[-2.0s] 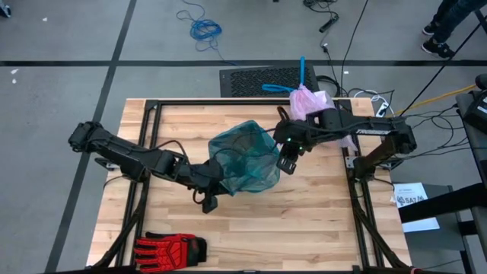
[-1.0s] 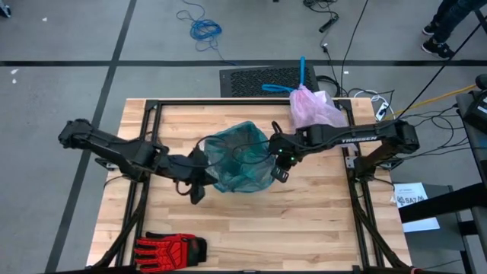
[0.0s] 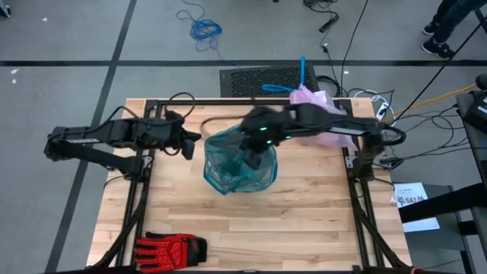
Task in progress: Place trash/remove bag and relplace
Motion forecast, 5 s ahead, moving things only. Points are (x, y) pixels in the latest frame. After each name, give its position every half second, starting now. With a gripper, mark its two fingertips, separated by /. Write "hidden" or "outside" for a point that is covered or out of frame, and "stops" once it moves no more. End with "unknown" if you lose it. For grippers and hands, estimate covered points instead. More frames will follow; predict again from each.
robot's left gripper: (201, 136)/(201, 136) (201, 135)/(201, 135) (201, 135)/(201, 135) (202, 134)/(202, 134) (205, 140)/(205, 140) (196, 129)/(196, 129) (192, 126)/(192, 126) stops
robot's right gripper: (241, 147)/(241, 147) (235, 160)/(235, 160) (232, 160)/(232, 160) (232, 158)/(232, 158) (233, 163)/(233, 163) (236, 165)/(236, 165) (236, 166)/(236, 166) (238, 169)/(238, 169) (239, 168)/(239, 168) (234, 167)/(234, 166) (232, 168)/(234, 164)

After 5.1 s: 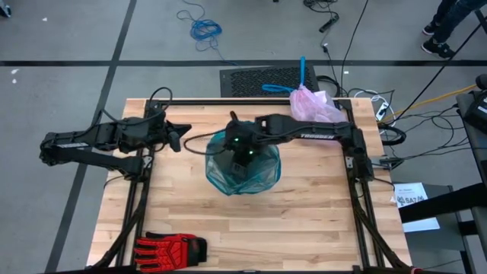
robot's left gripper: (192, 126)/(192, 126) (193, 130)/(193, 130) (193, 132)/(193, 132) (193, 133)/(193, 133) (198, 141)/(198, 141) (214, 174)/(214, 174) (221, 183)/(221, 183) stops
robot's right gripper: (232, 168)/(233, 164) (266, 120)/(266, 120) (285, 147)/(285, 147) (274, 175)/(274, 175) (274, 170)/(274, 170) (270, 165)/(270, 165) (270, 164)/(270, 164) (273, 158)/(273, 158) stops

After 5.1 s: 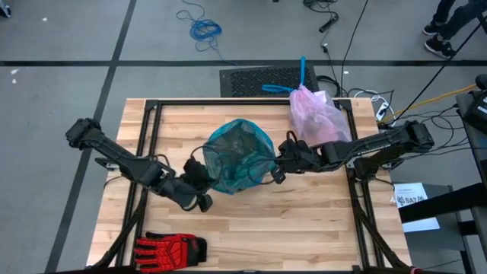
teal plastic trash bag: (238, 156) (238, 156) (239, 156) (240, 156) (237, 162) (238, 164) stops
robot's left gripper: (219, 183)/(219, 183) (202, 160)/(202, 160) (198, 156)/(198, 156) (208, 143)/(208, 143) (214, 129)/(214, 129) (209, 132)/(209, 132) (211, 131)/(211, 131) (211, 132)/(211, 132) (211, 132)/(211, 132) (210, 131)/(210, 131) (203, 126)/(203, 126)
robot's right gripper: (273, 160)/(273, 160) (282, 148)/(282, 148) (282, 133)/(282, 133) (273, 141)/(273, 141) (266, 162)/(266, 162) (270, 143)/(270, 143) (260, 136)/(260, 136) (261, 126)/(261, 126) (255, 136)/(255, 136) (260, 140)/(260, 140) (273, 154)/(273, 154)

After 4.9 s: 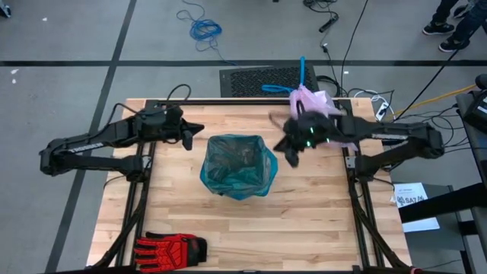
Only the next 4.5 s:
robot's left gripper: (204, 127)/(204, 127) (203, 126)/(203, 126) (203, 121)/(203, 121) (205, 113)/(205, 113) (185, 131)/(185, 131) (193, 140)/(193, 140) (194, 143)/(194, 143) stops
robot's right gripper: (273, 147)/(273, 147) (270, 165)/(270, 165) (283, 159)/(283, 159) (304, 142)/(304, 142) (315, 146)/(315, 146) (305, 152)/(305, 152) stops

